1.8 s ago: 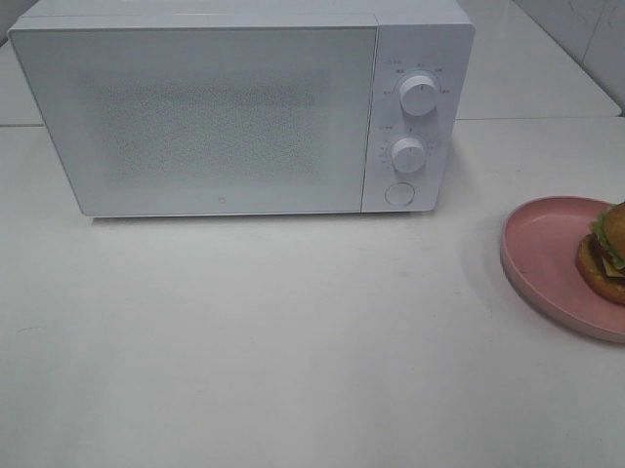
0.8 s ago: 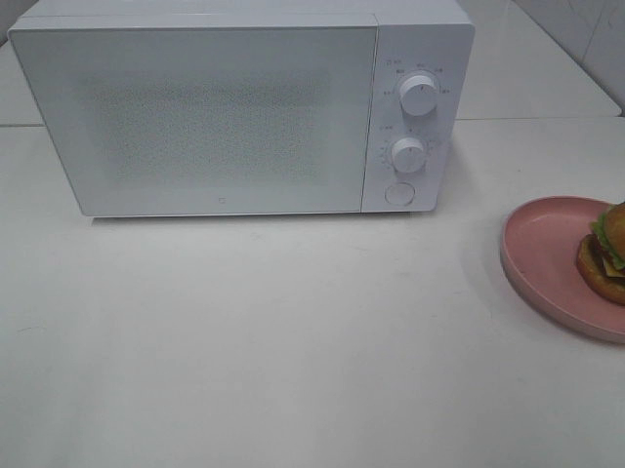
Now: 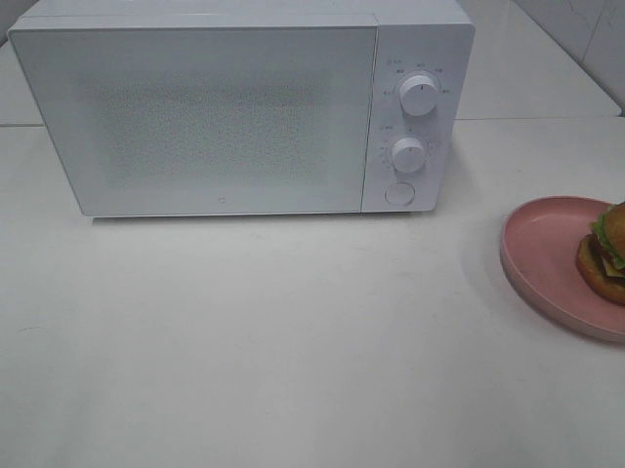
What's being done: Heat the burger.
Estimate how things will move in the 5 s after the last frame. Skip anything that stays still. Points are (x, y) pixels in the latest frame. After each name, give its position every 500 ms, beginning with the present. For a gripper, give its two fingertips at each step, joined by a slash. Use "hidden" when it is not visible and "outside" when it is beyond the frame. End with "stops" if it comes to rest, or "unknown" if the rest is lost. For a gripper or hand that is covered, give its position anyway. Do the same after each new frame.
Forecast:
black robot gripper: outside outside outside (584, 83)/(592, 81) (523, 123)/(531, 122) (469, 145)/(477, 145) (428, 162)/(435, 162) (406, 168)/(414, 168) (419, 170)/(425, 173) (426, 188)/(429, 194) (419, 198)/(420, 206)

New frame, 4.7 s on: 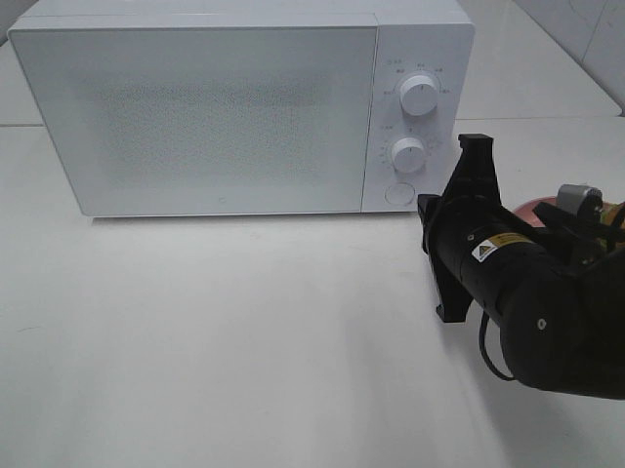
white microwave door: (207, 121) (207, 121) (207, 121) (207, 121) (207, 121) (207, 121) (207, 121) (178, 175) (138, 206) stops
black robot gripper: (424, 198)/(425, 206) (416, 198)/(416, 206) (407, 199)/(408, 206) (399, 194)/(400, 201) (396, 190)/(397, 197) (394, 190)/(394, 197) (393, 188)/(394, 195) (391, 187)/(392, 194) (391, 187)/(392, 194) (393, 188)/(394, 195) (401, 186)/(402, 193)

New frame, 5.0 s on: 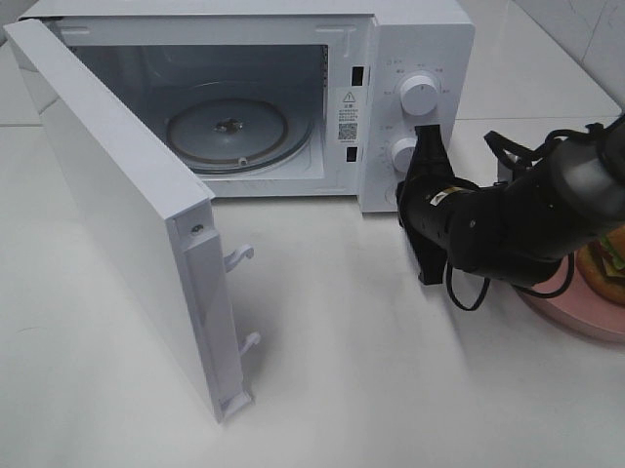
pink plate: (603, 268) (603, 268) (603, 268) (603, 268) (603, 268) (603, 268) (603, 268) (603, 268) (603, 268) (605, 269) (623, 265)
black robot gripper: (401, 186)/(402, 193) (415, 228)/(419, 233) (429, 271)/(437, 273) (473, 297)/(484, 294) (490, 284)/(548, 266) (477, 281)/(563, 251) (468, 278)/(547, 254) (473, 288)/(544, 268) (497, 291)/(537, 279) (506, 289)/(527, 281) (533, 287)/(549, 273)

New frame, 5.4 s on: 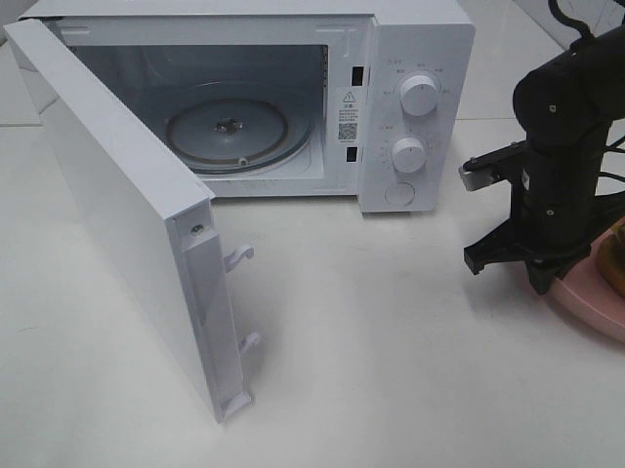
pink plate: (623, 270) (623, 273) (623, 279) (623, 280) (623, 295) (623, 282) (586, 273) (545, 271) (504, 269) (469, 257) (441, 251)
burger: (623, 254) hidden hidden hidden hidden (623, 231) (602, 223) (552, 214) (503, 206) (459, 192) (429, 186)
black robot gripper: (541, 293)/(558, 279) (570, 305)/(589, 290) (591, 322)/(609, 307) (612, 342)/(621, 327) (623, 380)/(623, 364) (623, 368)/(623, 350) (616, 354)/(617, 336) (585, 349)/(585, 331) (553, 343)/(553, 326) (525, 329)/(524, 311) (504, 329)/(502, 313)

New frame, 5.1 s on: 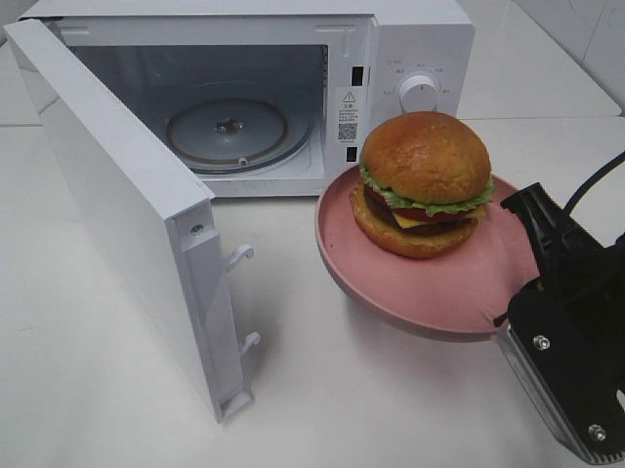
pink plate: (436, 250) (392, 275) (355, 242) (329, 218) (307, 209) (283, 201) (256, 189) (239, 179) (234, 165) (223, 148) (215, 138)
burger: (423, 185) (376, 214) (344, 186) (321, 165) (300, 159) (275, 152) (246, 138) (227, 131) (226, 123) (220, 106) (215, 99)
black robot gripper: (500, 330)/(497, 314) (472, 324)/(472, 307) (432, 286)/(432, 270) (402, 256)/(402, 241) (375, 240)/(375, 226) (346, 229)/(346, 215) (313, 214)/(313, 200) (285, 201)/(285, 188) (270, 186)/(270, 174) (252, 168)/(252, 156) (239, 157)/(239, 145)

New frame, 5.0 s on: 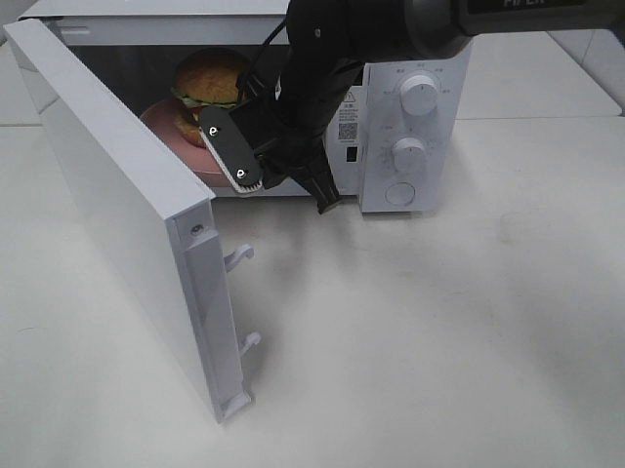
pink plate: (215, 138) (214, 134) (213, 130) (213, 127) stops
black robot gripper: (239, 157)/(239, 145) (236, 153)/(236, 142) (232, 150)/(232, 138) (231, 148)/(231, 137) (234, 153)/(232, 129) (243, 164)/(239, 112) (255, 183)/(254, 103) (285, 198)/(285, 110) (329, 209)/(330, 119) (387, 224)/(405, 156) (473, 263)/(493, 205)

